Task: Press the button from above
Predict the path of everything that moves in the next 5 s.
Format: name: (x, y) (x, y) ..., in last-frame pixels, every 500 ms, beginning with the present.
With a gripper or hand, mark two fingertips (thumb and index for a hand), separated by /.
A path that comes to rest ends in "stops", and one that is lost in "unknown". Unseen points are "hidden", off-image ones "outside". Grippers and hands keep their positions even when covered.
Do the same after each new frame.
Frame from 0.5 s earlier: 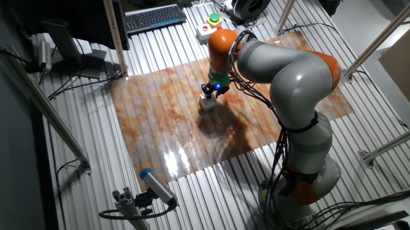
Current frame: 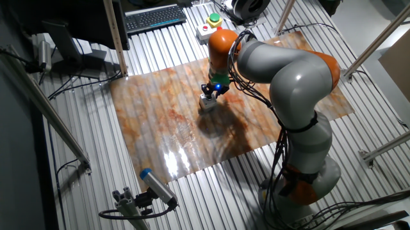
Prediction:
human hand: outside outside outside outside outside outside (128, 3)/(126, 6) (130, 3)/(128, 7) (134, 5)/(131, 8) (137, 6)/(134, 10) (148, 6)/(146, 10)
gripper: (209, 97)/(215, 97) (209, 97)/(215, 97) (209, 97)/(215, 97) (210, 96)/(215, 96) (210, 94)/(215, 94) (211, 91)/(217, 91) (211, 88)/(216, 88) (212, 88)/(215, 88) (215, 86)/(217, 86) (218, 86)/(220, 86) (221, 84)/(223, 84)

